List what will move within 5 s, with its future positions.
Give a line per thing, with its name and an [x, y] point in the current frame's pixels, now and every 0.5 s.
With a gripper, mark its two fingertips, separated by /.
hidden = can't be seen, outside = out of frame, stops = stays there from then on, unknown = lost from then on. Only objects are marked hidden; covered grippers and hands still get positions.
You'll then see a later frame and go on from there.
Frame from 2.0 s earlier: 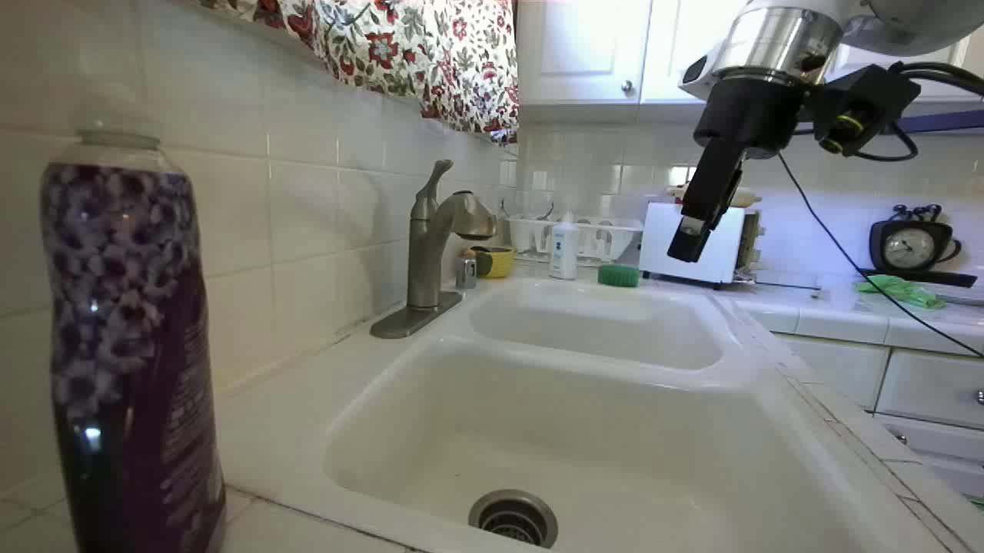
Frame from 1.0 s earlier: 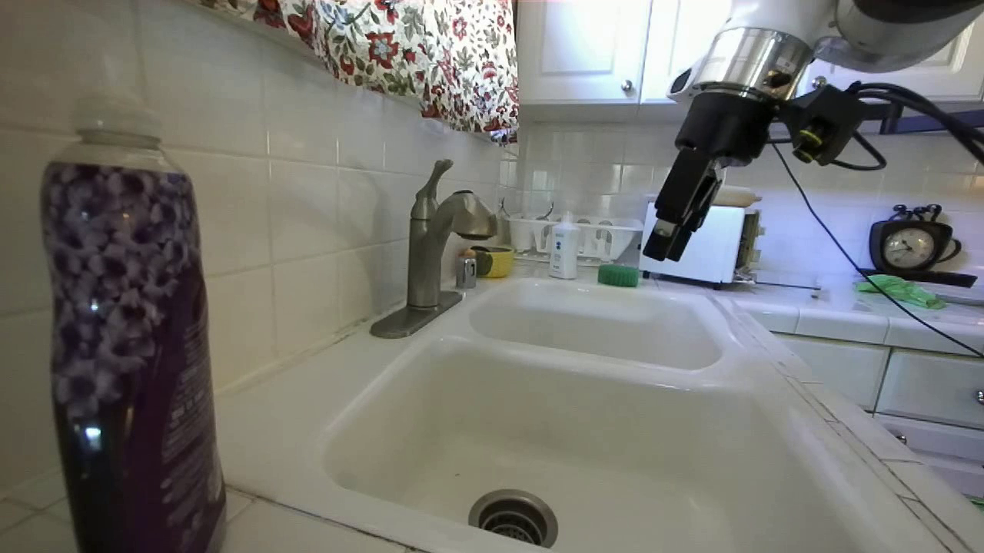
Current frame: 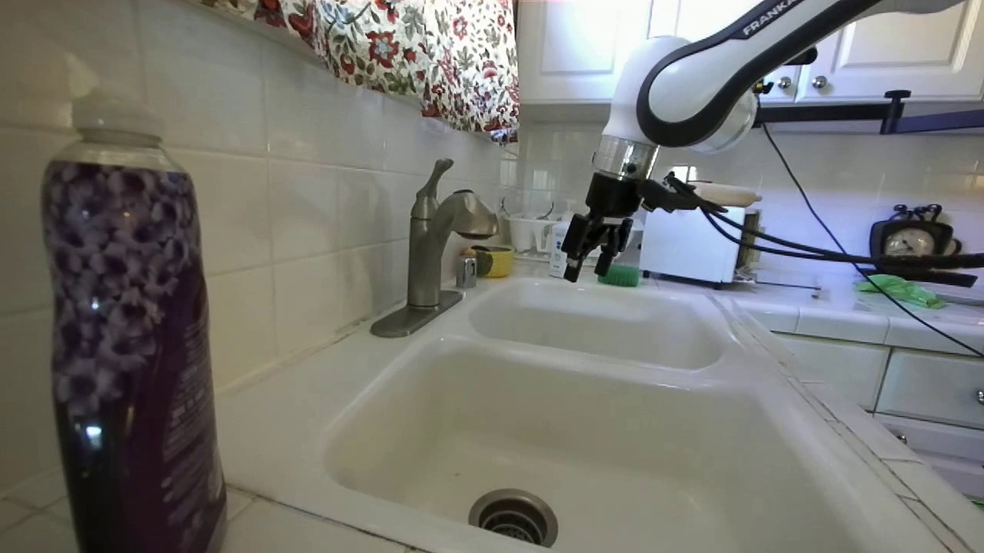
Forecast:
gripper: [600, 274]/[572, 280] [582, 292]/[553, 300] [580, 306]/[550, 314] [579, 305]/[549, 313] [577, 308]/[547, 317] [569, 320]/[538, 329] [561, 334]/[529, 341] [554, 344]/[521, 350] [547, 350]/[517, 355] [542, 355]/[519, 358] [537, 359]/[521, 361]

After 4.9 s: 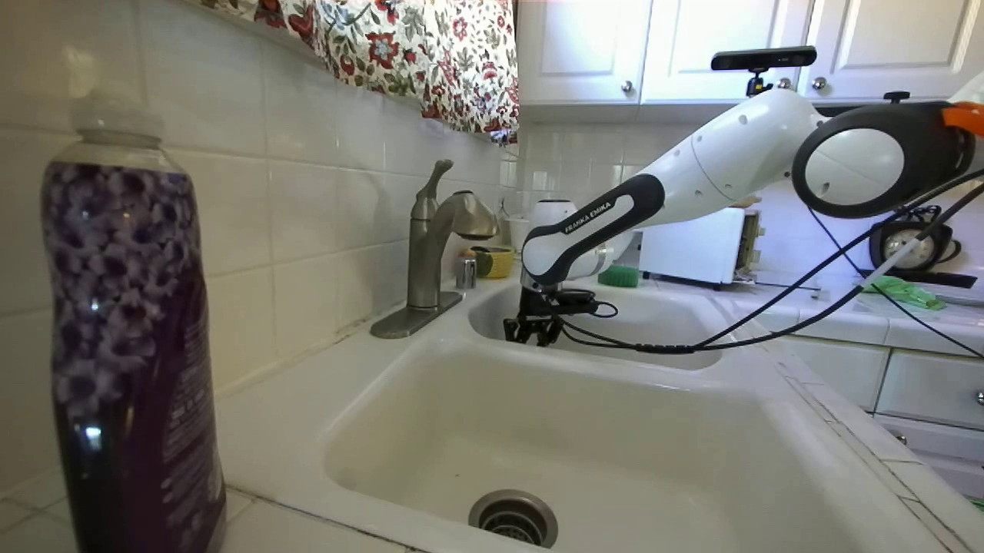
gripper: [539, 358]/[519, 361] [539, 361]/[520, 364] [536, 365]/[523, 367] [532, 366]/[526, 367] [534, 359]/[527, 360] [547, 345]/[541, 347] [562, 350]/[556, 352] [568, 362]/[562, 364] [568, 365]/[563, 367] [562, 373]/[557, 376] [559, 379]/[554, 382]

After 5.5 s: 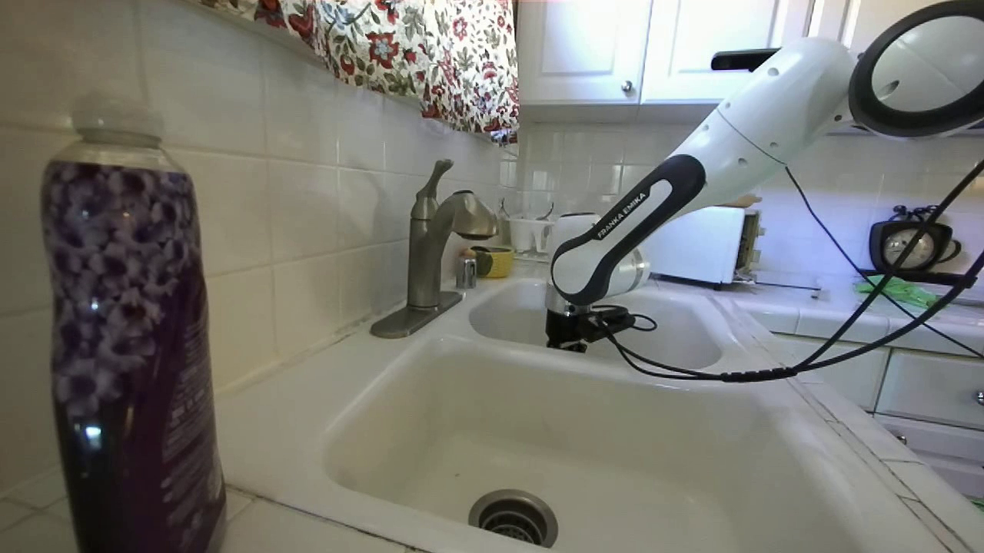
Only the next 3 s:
gripper: [562, 391]/[557, 394] [562, 394]/[557, 397] [558, 397]/[553, 400] [554, 398]/[549, 401] [554, 401]/[549, 404] [563, 388]/[546, 397] [595, 330]/[572, 345]

